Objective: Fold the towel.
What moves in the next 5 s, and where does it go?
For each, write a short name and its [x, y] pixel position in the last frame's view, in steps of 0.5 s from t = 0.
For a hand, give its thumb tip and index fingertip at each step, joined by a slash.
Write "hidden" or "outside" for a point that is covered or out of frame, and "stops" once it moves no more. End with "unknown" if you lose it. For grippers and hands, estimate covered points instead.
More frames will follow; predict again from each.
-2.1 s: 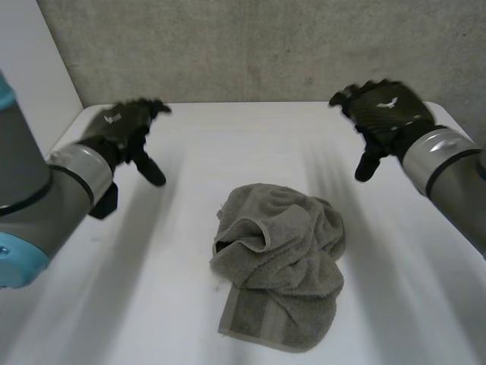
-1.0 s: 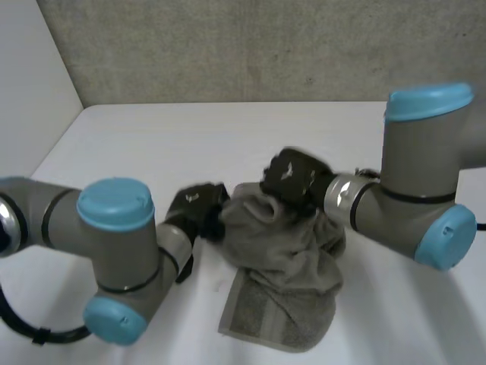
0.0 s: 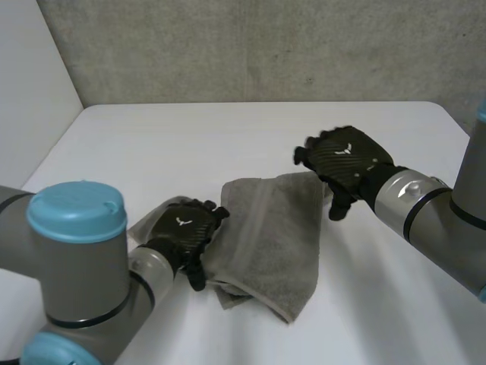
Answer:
gray towel: [247, 237] [242, 239] [242, 237] [257, 227] [278, 222] [283, 177] [289, 106] [276, 182] [285, 187] stops
left robot hand: [199, 287]/[227, 214] [139, 272]/[156, 196] [134, 277]/[154, 204] [163, 287]/[188, 221] [179, 270]/[197, 234] [175, 175]/[189, 156] [157, 56]/[170, 42] [163, 222]/[179, 201] [161, 207]/[177, 183] [160, 204]/[176, 180] [159, 201]/[174, 178]
right robot hand: [335, 216]/[297, 160] [254, 255]/[202, 218] [243, 255]/[225, 237] [367, 179]/[348, 156] [415, 187]/[398, 165] [428, 126]/[412, 108] [444, 48]/[430, 36] [396, 206]/[378, 178] [398, 227]/[371, 170] [398, 237]/[373, 194] [397, 248]/[374, 218]

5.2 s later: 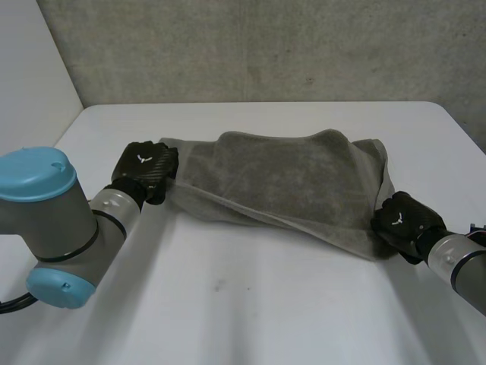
gray towel: [283, 188] [282, 187] [277, 118] [272, 149] [264, 171] [257, 185] [255, 189] [254, 189] [254, 189] [256, 184] [256, 202]
left robot hand: [159, 200]/[174, 177] [157, 198]/[172, 176] [97, 88]/[115, 61] [129, 88]/[144, 64] [142, 151]/[155, 130] [141, 235]/[155, 210] [129, 233]/[150, 182] [123, 242]/[151, 197] [130, 243]/[155, 214] [126, 224]/[149, 195] [87, 253]/[125, 212]
right robot hand: [396, 252]/[375, 228] [394, 249]/[371, 226] outside [440, 71]/[427, 47] [426, 129]/[411, 107] [408, 209]/[391, 190] [412, 219]/[395, 198] [412, 221]/[395, 200] [412, 223]/[395, 202] [418, 211]/[401, 191] [448, 215]/[428, 197]

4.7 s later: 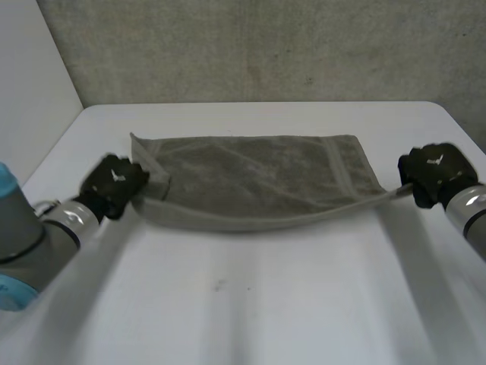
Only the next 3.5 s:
gray towel: [257, 181] [256, 216] [249, 221] [252, 217] [254, 214] [256, 211] [253, 202] [250, 204]
left robot hand: [121, 213]/[145, 182] [65, 279]/[111, 232] [116, 208]/[134, 185] [128, 202]/[144, 180] [140, 197]/[155, 176] [149, 190]/[164, 170] [144, 171]/[161, 151] [137, 164]/[159, 129]
right robot hand: [421, 203]/[406, 182] [466, 223]/[443, 206] [428, 193]/[412, 173] [408, 194]/[394, 176] [388, 195]/[375, 180] [374, 192]/[362, 180] [381, 166]/[370, 154] [378, 160]/[368, 106]

